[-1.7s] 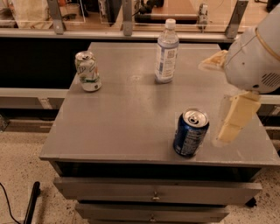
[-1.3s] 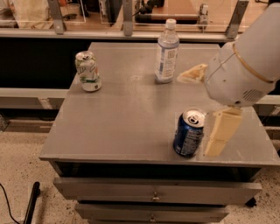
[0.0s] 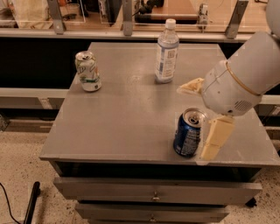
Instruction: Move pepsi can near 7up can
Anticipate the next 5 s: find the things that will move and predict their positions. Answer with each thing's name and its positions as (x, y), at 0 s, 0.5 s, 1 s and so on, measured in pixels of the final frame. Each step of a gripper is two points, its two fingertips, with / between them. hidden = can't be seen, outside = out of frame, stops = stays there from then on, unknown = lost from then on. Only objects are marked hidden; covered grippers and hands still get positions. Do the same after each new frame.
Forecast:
blue pepsi can: (191, 133) (191, 133) (190, 133) (189, 132) (188, 116) (185, 93) (178, 70) (163, 70) (151, 72) (142, 76) (140, 81)
robot gripper with yellow fingers: (200, 163)/(178, 91) (198, 162)/(177, 97) (185, 146)/(178, 109) (184, 143)/(177, 109) (183, 125)/(176, 95) (180, 100)/(174, 72) (171, 75)/(168, 47) (155, 72)/(156, 48) (142, 73)/(147, 52) (133, 77)/(140, 57) (130, 81)/(137, 61)

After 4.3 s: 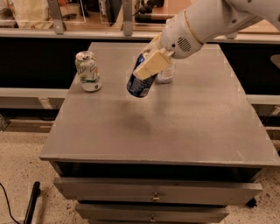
blue pepsi can: (143, 73) (140, 80) (138, 82) (133, 79) (129, 74) (120, 75) (111, 76) stops
robot gripper with yellow fingers: (135, 74)/(141, 54) (131, 80)/(138, 60) (129, 82)/(136, 63) (123, 79)/(129, 60) (119, 75)/(123, 56) (110, 77)/(115, 57) (102, 79)/(106, 58) (103, 81)/(108, 55) (101, 88)/(108, 49) (104, 82)/(109, 41) (109, 79)/(111, 34)

